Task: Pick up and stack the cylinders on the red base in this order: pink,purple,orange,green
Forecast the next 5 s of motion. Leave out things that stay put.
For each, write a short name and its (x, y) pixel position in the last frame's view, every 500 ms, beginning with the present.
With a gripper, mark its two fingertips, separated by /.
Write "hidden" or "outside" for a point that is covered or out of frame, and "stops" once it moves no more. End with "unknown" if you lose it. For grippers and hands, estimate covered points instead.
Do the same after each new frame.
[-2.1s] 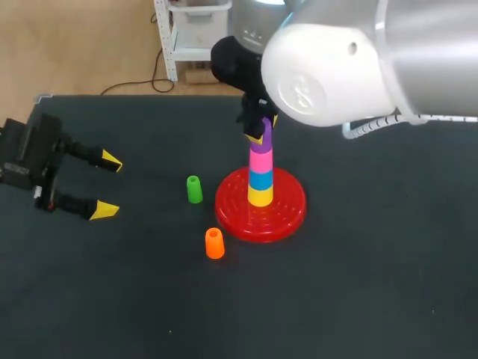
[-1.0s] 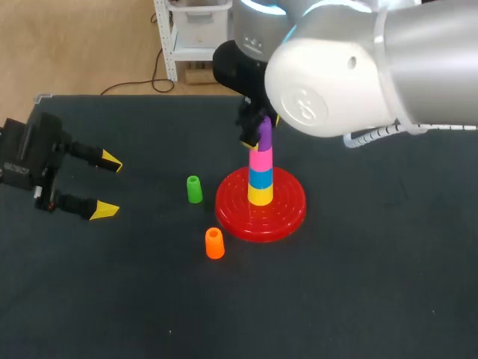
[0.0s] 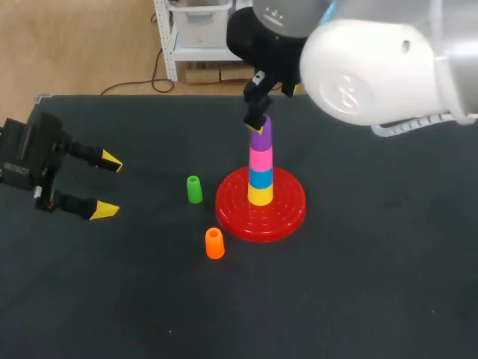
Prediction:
robot's right gripper: (258, 128)/(287, 94) (267, 149)/(293, 109) (261, 191)/(282, 147) (233, 215)/(254, 171) (215, 230)/(237, 188) (213, 247)/(235, 207) (207, 260)/(230, 221) (204, 265)/(226, 227) (204, 262)/(227, 225) (206, 258)/(230, 223) (212, 251)/(225, 232)

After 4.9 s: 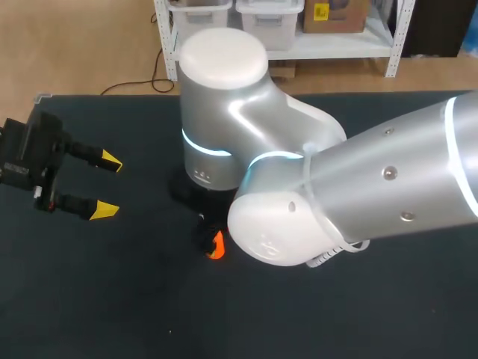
orange cylinder: (214, 243) (214, 238) (216, 216) (223, 178) (234, 136) (247, 110) (257, 104) (261, 107) (261, 108) stops
robot's right gripper: (210, 253)/(226, 229) (216, 248)/(225, 236) (214, 227)/(223, 215) (219, 187)/(228, 173) (232, 132)/(242, 118) (244, 115)/(253, 100) (259, 109)/(269, 96) (262, 110)/(272, 97) (261, 114)/(271, 102) (260, 111)/(270, 99) (263, 118)/(273, 106)

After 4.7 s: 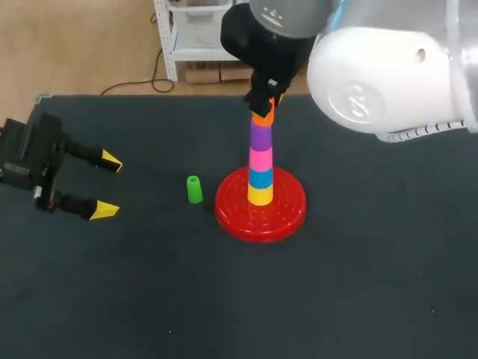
robot's right gripper: (263, 115)/(273, 102) (263, 118)/(273, 106) (264, 120)/(273, 108) (260, 118)/(269, 105) (260, 116)/(269, 103) (258, 114)/(266, 102) (259, 113)/(266, 101) (260, 118)/(266, 105) (256, 115)/(263, 103) (256, 124)/(268, 103) (253, 133)/(274, 97)

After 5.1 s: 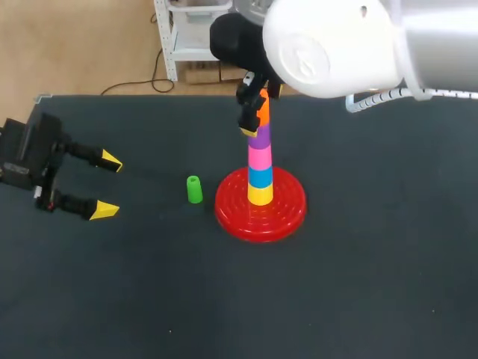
robot's right gripper: (253, 133)/(274, 96) (262, 107)/(288, 68) (250, 101)/(272, 54) (234, 122)/(247, 71) (204, 148)/(214, 102) (196, 163)/(211, 123) (186, 178)/(202, 141) (182, 187)/(201, 151) (180, 189)/(199, 155) (180, 192)/(200, 158) (182, 195)/(203, 161)

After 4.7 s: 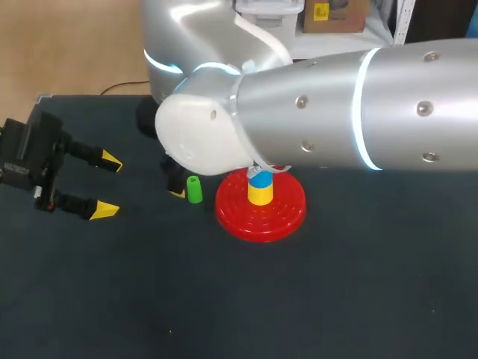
robot's right gripper: (181, 193)/(201, 160) (184, 197)/(204, 164) (185, 200)/(206, 168) (186, 203)/(207, 172) (187, 203)/(208, 172) (194, 197)/(204, 182) (199, 193)/(205, 185) (188, 201)/(207, 174) (183, 205)/(204, 173) (183, 204)/(203, 173) (191, 193)/(197, 184)

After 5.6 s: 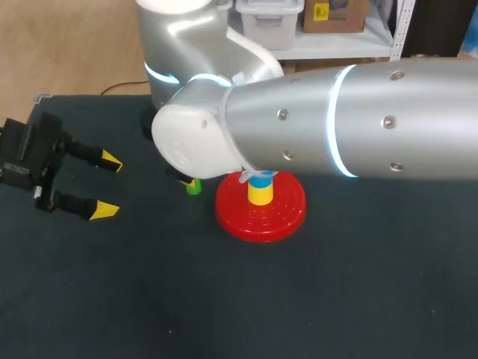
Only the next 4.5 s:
green cylinder: (193, 181) (188, 140) (205, 102) (221, 65) (237, 56) (252, 65) (263, 73) (261, 76) (259, 79) (259, 80)
robot's right gripper: (192, 185)/(198, 176) (187, 144)/(193, 134) (188, 91)/(195, 80) (214, 52)/(222, 40) (236, 54)/(245, 43) (257, 61)/(266, 48) (265, 73)/(272, 60) (260, 88)/(268, 75) (259, 84)/(266, 72) (259, 82)/(267, 69)

